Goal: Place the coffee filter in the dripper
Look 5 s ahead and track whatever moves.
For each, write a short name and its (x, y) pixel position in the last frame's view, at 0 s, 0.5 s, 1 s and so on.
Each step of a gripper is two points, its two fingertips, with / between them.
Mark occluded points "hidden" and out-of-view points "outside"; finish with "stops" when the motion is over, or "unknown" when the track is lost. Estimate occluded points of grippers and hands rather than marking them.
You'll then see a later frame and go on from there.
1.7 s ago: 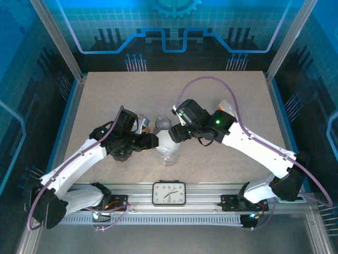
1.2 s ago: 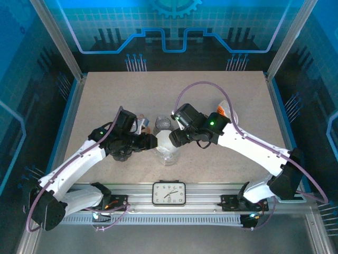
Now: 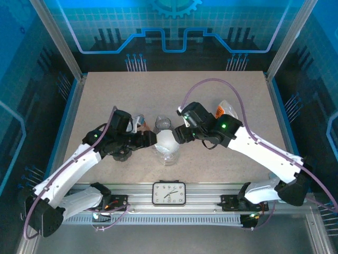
white paper coffee filter: (167, 141) (167, 141) (167, 141) (167, 141) (167, 141) (167, 141) (167, 141) (167, 141) (163, 137) (153, 130) (143, 123)
clear dripper: (166, 147) (166, 147) (166, 147) (166, 147) (166, 147) (166, 147) (166, 147) (166, 147) (162, 143) (153, 135) (144, 128)
clear glass cup: (167, 155) (167, 155) (167, 155) (167, 155) (167, 155) (167, 155) (167, 155) (167, 155) (164, 152) (155, 145) (146, 138)
orange glass cup: (139, 129) (139, 129) (139, 129) (139, 129) (140, 129) (141, 129) (140, 125) (135, 116) (131, 112) (126, 111) (117, 106)
robot's left gripper: (148, 144)/(157, 141) (133, 131)/(140, 127) (127, 126)/(133, 123) (128, 124)/(132, 123) (128, 127)/(132, 125) (130, 129)/(130, 129) (132, 127)/(132, 126) (124, 118)/(124, 117) (119, 117)/(119, 117) (117, 117)/(117, 116) (106, 116)/(107, 115)
robot's right gripper: (177, 133)/(191, 126) (188, 133)/(202, 127) (195, 138)/(210, 133) (199, 141)/(213, 136) (199, 143)/(213, 138) (199, 149)/(213, 145) (187, 162)/(197, 159) (177, 164)/(185, 162) (174, 161)/(181, 161) (161, 152)/(167, 151) (154, 146)/(160, 145)

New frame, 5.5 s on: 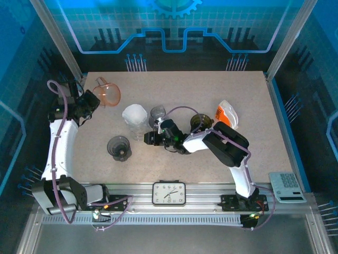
orange glass cup: (107, 94) (124, 89) (144, 117) (165, 144) (173, 155) (171, 156) stops
robot's left gripper: (97, 101)/(97, 101) (112, 96)/(113, 96) (146, 107)/(146, 107) (164, 143)/(164, 143) (163, 151)/(163, 151) (160, 150)/(165, 152) (156, 138)/(175, 141) (149, 140)/(167, 143) (143, 140)/(161, 144) (141, 140)/(158, 144) (139, 139)/(157, 143)
robot's right gripper: (144, 138)/(150, 138) (148, 141)/(155, 142) (169, 148)/(177, 147) (199, 145)/(211, 145) (203, 149)/(215, 148) (201, 147)/(214, 147) (202, 141)/(215, 141) (204, 132)/(214, 136) (204, 126)/(211, 130) (206, 128)/(207, 128) (205, 127)/(206, 127)

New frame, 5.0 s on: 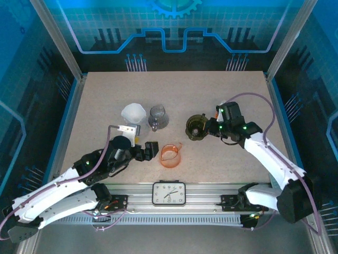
dark green dripper: (198, 127) (186, 135) (175, 143) (168, 148) stops
robot's right gripper: (206, 127)/(206, 127) (182, 137)/(183, 137) (177, 143)/(178, 143) (175, 144)/(176, 144) (174, 139)/(184, 138) (210, 118)/(220, 121) (223, 114)/(230, 116) (222, 112)/(227, 112) (224, 113)/(227, 113) (224, 114)/(225, 114) (225, 114)/(225, 114)

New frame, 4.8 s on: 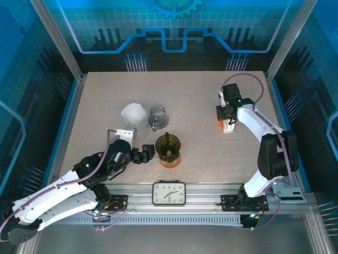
white paper coffee filter: (227, 116) (228, 116) (227, 116) (212, 122) (197, 127) (187, 133) (179, 139) (175, 142) (173, 144) (168, 145) (168, 144)
robot's right gripper: (224, 113)/(224, 113) (227, 112)/(227, 112) (226, 113)/(226, 113) (216, 116)/(216, 116) (201, 126)/(201, 126) (188, 136)/(189, 135) (179, 140)/(179, 139) (171, 142)/(171, 141) (169, 147)/(169, 147) (165, 151)/(170, 147) (172, 147)/(182, 139)

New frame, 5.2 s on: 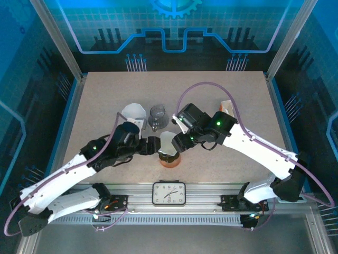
robot's left gripper: (146, 141)/(159, 142) (153, 144)/(160, 144) (152, 146)/(157, 145) (152, 146)/(157, 146) (152, 146)/(158, 146) (152, 147)/(158, 146) (152, 147)/(158, 147) (152, 147)/(158, 147) (151, 147)/(158, 146) (154, 146)/(160, 145) (155, 148)/(157, 148)
robot's right gripper: (177, 144)/(187, 137) (180, 143)/(184, 140) (179, 145)/(182, 143) (174, 145)/(184, 139) (175, 140)/(180, 137) (177, 141)/(180, 139) (168, 143)/(179, 137) (168, 149)/(179, 143) stops

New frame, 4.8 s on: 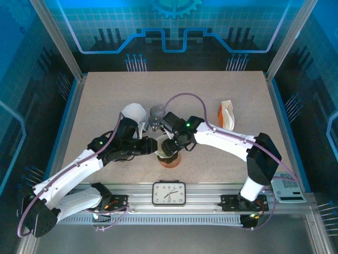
robot's left gripper: (155, 147)/(158, 147) (154, 149)/(159, 149) (156, 150)/(157, 149) (155, 151)/(158, 150) (155, 150)/(158, 150) (155, 151)/(158, 150) (153, 151)/(160, 150) (151, 151)/(162, 149) (147, 145)/(158, 142) (143, 165)/(147, 163) (155, 167)/(155, 167)
robot's right gripper: (168, 151)/(178, 144) (168, 151)/(178, 144) (168, 151)/(178, 145) (168, 150)/(178, 143) (167, 146)/(178, 140) (176, 132)/(188, 126) (186, 132)/(199, 127) (187, 133)/(200, 128) (193, 136)/(206, 132) (192, 160)/(202, 158) (187, 165)/(193, 163)

